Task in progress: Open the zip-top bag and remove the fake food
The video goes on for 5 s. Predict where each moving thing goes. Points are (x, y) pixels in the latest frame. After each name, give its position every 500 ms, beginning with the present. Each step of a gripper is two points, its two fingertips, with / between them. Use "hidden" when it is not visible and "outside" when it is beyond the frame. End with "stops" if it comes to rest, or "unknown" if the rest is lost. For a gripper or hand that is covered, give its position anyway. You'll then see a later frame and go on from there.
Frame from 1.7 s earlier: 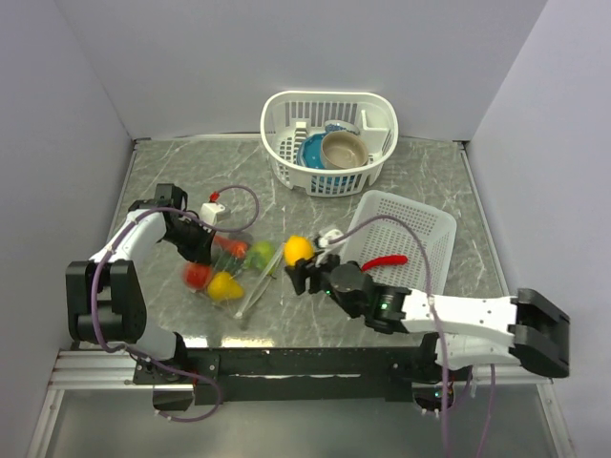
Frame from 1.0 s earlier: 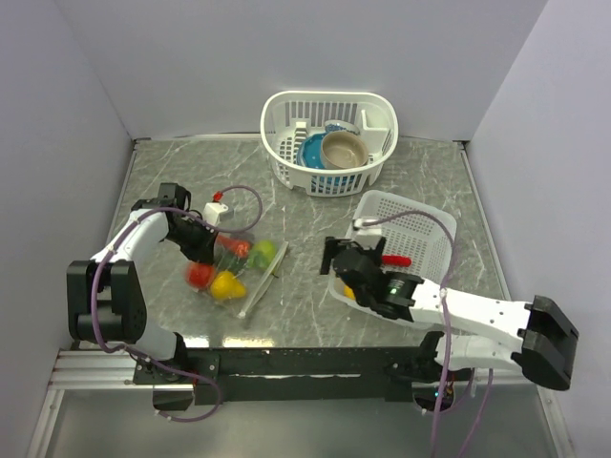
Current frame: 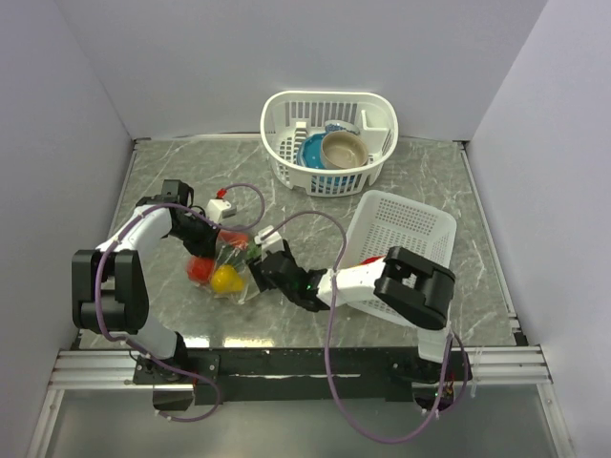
clear zip-top bag: (224, 267) (221, 264) (224, 263) (232, 265) (237, 266) (238, 266) (225, 272) (220, 272) stops
shallow white perforated basket: (393, 256) (393, 256) (393, 256) (393, 256) (393, 256) (393, 255) (371, 248) (358, 249) (360, 245) (364, 253) (365, 255)
yellow lemon: hidden (362, 286) (363, 283) hidden hidden (362, 282) (331, 262) (319, 258) (322, 261) (331, 282) (332, 280)
light green fruit: (259, 253) (252, 251) (266, 256) (299, 244) hidden (386, 236) (359, 230) (354, 233) (353, 230) (348, 241) (348, 240)
orange carrot with green top: (236, 239) (233, 239) (233, 239) (238, 240) (247, 243) (262, 244) (256, 249) stops
yellow pear: (226, 280) (225, 279) (225, 279) (228, 280) (234, 280) (255, 283) (240, 285) (234, 287) stops
dark green avocado: (227, 258) (227, 255) (227, 255) (228, 256) (234, 255) (246, 259) (224, 265) (222, 265) stops
red tomato: (200, 269) (198, 270) (198, 270) (199, 269) (203, 264) (208, 273) (196, 278) (191, 278) stops
red chili pepper: (384, 261) hidden (384, 261) (386, 263) (393, 265) (395, 267) (370, 257) (349, 254) (349, 251) (351, 264) hidden
robot's left gripper: (215, 256)/(215, 256) (214, 257)/(214, 257) (213, 258)/(213, 258) (213, 258)/(213, 258) (219, 240)/(219, 240) (217, 262)/(217, 262) (208, 265)/(208, 265) (206, 265)/(206, 265) (203, 263)/(203, 263) stops
robot's right gripper: (256, 272)/(276, 260) (249, 264)/(267, 253) (270, 274)/(281, 268) (319, 256)/(332, 254) (356, 263)/(388, 270) (308, 266)/(342, 262) (283, 260)/(312, 248) (294, 259)/(323, 250) (319, 284)/(328, 285) (310, 272)/(333, 270) (263, 250)/(288, 235)

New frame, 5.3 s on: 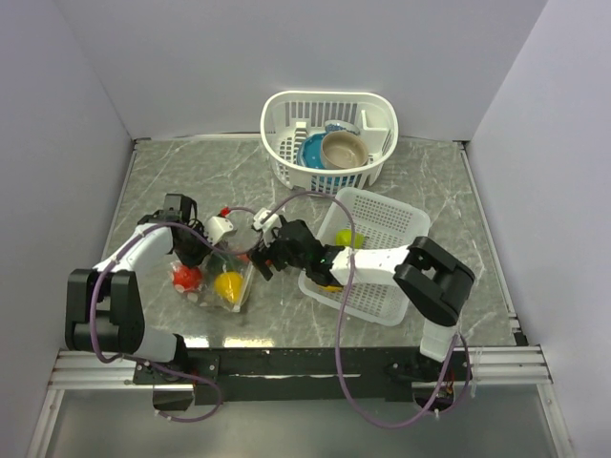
clear zip-top bag: (215, 273) (215, 273) (213, 272) (215, 270) (220, 273) (221, 273) (217, 271) (214, 270) (215, 273) (219, 269) (226, 265)
orange carrot with green top: (253, 259) (253, 259) (253, 260) (274, 255) (362, 242) (369, 262) (369, 267) (369, 267) (369, 267) hidden hidden
yellow pear: (228, 286) (227, 285) (226, 286) (244, 281) (248, 280) (248, 280) (247, 278) (242, 275) (239, 277) hidden hidden
dark green avocado: (219, 264) (219, 264) (218, 264) (219, 266) (220, 267) (220, 266) (219, 264) (217, 263) (216, 263) (220, 260) (229, 256)
dark purple-red fruit: hidden hidden hidden hidden (222, 245) (222, 245) (221, 244) hidden hidden hidden (230, 234)
red tomato: (187, 277) (187, 277) (186, 277) (187, 275) (189, 276) (189, 275) (189, 272) (189, 272) (187, 271) (189, 266) (193, 257)
red chili pepper: hidden hidden hidden hidden (357, 265) (362, 255) (365, 253) stops
robot's left gripper: (201, 263)/(201, 263) (201, 263)/(201, 263) (201, 263)/(201, 263) (200, 259)/(200, 259) (202, 260)/(202, 260) (202, 259)/(202, 259) (202, 257)/(202, 257) (202, 257)/(202, 257) (201, 257)/(201, 257) (200, 257)/(200, 257) (204, 249)/(204, 249)
robot's right gripper: (254, 263)/(273, 240) (255, 267)/(267, 249) (254, 263)/(261, 253) (278, 258)/(288, 250) (363, 252)/(377, 253) (322, 254)/(356, 247) (256, 297)/(277, 271) (241, 290)/(260, 264) (242, 291)/(250, 279) (264, 264)/(274, 254) (355, 262)/(372, 261)

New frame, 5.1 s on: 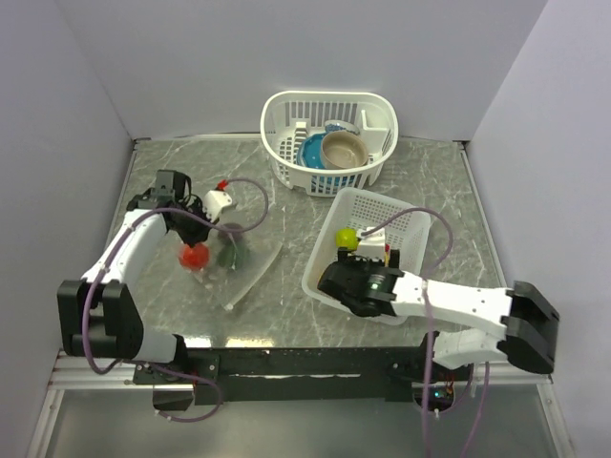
clear zip-top bag: (227, 264) (231, 271) (222, 268) (218, 267) (215, 267) (212, 268) (212, 269) (218, 268) (223, 265) (228, 264) (219, 266)
dark green avocado: (230, 256) (248, 280) (243, 277) (242, 278) (235, 277) (228, 276) hidden hidden hidden (270, 253) hidden
dark purple-red fruit: (230, 234) (259, 256) (247, 252) (248, 250) (248, 251) hidden hidden hidden (256, 248) (257, 244) (248, 240)
red tomato: (194, 256) (198, 261) (196, 271) (196, 269) (195, 269) (195, 270) (196, 271) (201, 266) (208, 265) (216, 268) (203, 267)
robot's left gripper: (207, 240)/(207, 240) (210, 244)/(210, 244) (209, 255)/(209, 255) (209, 252)/(209, 252) (209, 252)/(209, 252) (211, 254)/(211, 254) (218, 261)/(218, 261) (208, 252)/(208, 252) (201, 245)/(201, 245) (205, 253)/(205, 253) (193, 250)/(193, 250)
robot's right gripper: (355, 264)/(388, 266) (300, 261)/(335, 254) (256, 299)/(283, 278) (252, 274)/(279, 256) (236, 285)/(260, 264) (217, 291)/(239, 269) (211, 292)/(233, 270) (235, 294)/(252, 278) (255, 284)/(275, 269) (270, 271)/(294, 261) (259, 280)/(284, 267)

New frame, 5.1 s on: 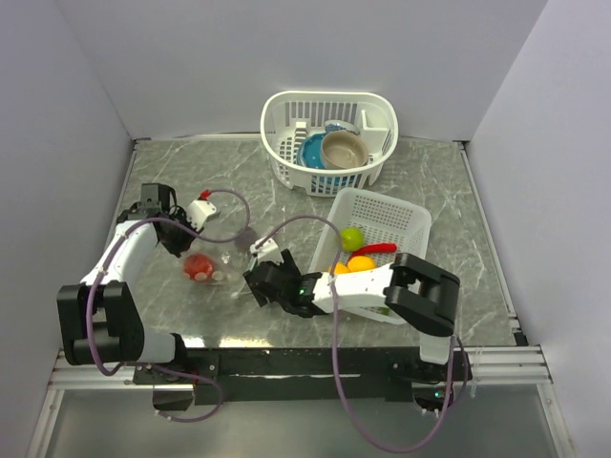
clear zip-top bag: (217, 266) (216, 268) (215, 265) (212, 263) (211, 260) (217, 264) (225, 269) (235, 266) (225, 274) stops
yellow pear: (361, 269) (361, 269) hidden (361, 269) hidden (362, 269) (363, 269) hidden (371, 277) stops
dark green avocado: hidden hidden hidden (253, 251) hidden hidden (279, 250) hidden (348, 258) stops
dark purple-red fruit: (245, 239) (241, 240) (240, 239) (238, 239) (239, 240) (244, 247) (253, 260) (262, 266) stops
red tomato: (199, 267) (198, 271) (199, 270) (204, 271) (210, 265) (220, 265) (226, 270) (235, 266) (231, 270) (231, 263) (233, 262)
robot's left gripper: (189, 248)/(189, 248) (174, 236)/(192, 258) (181, 241)/(191, 252) (193, 254)/(193, 254) (195, 239)/(195, 239) (195, 244)/(195, 244) (195, 246)/(195, 246) (209, 233)/(209, 233) (198, 249)/(198, 249) (195, 253)/(195, 253) (197, 250)/(199, 254)
robot's right gripper: (260, 286)/(284, 273) (253, 282)/(278, 267) (253, 269)/(278, 254) (242, 272)/(265, 255) (241, 274)/(262, 258) (253, 274)/(273, 260) (293, 264)/(315, 255) (332, 256)/(365, 257) (260, 278)/(290, 259) (254, 279)/(277, 256) (248, 284)/(268, 260)

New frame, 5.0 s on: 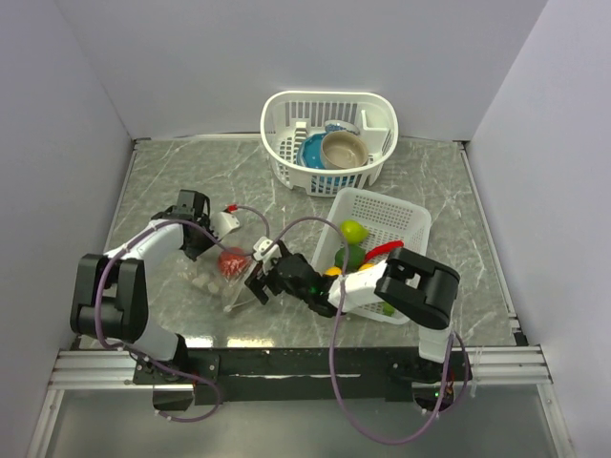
yellow pear: (370, 276) hidden hidden (372, 276) hidden (378, 270) (380, 264) (379, 265) hidden (380, 264) hidden
dark purple-red fruit: (263, 271) hidden hidden (264, 262) hidden hidden (356, 273) hidden hidden hidden (356, 276)
red tomato: (233, 262) (233, 262) (237, 261) (244, 262) (246, 263) (246, 263) (245, 263) (245, 261) (244, 264) (281, 266) (346, 266)
robot's left gripper: (197, 251)/(199, 254) (193, 224)/(212, 249) (200, 239)/(219, 260) (202, 239)/(222, 259) (201, 242)/(223, 261) (207, 225)/(230, 243) (211, 232)/(234, 248) (213, 236)/(235, 252) (219, 240)/(240, 257) (207, 240)/(229, 255) (221, 184)/(247, 202)
robot's right gripper: (249, 284)/(268, 260) (245, 281)/(264, 258) (248, 281)/(261, 265) (257, 271)/(273, 252) (341, 245)/(367, 246) (305, 241)/(339, 232) (257, 285)/(278, 265) (241, 278)/(263, 255) (238, 277)/(253, 261) (256, 269)/(276, 250) (327, 247)/(359, 240)

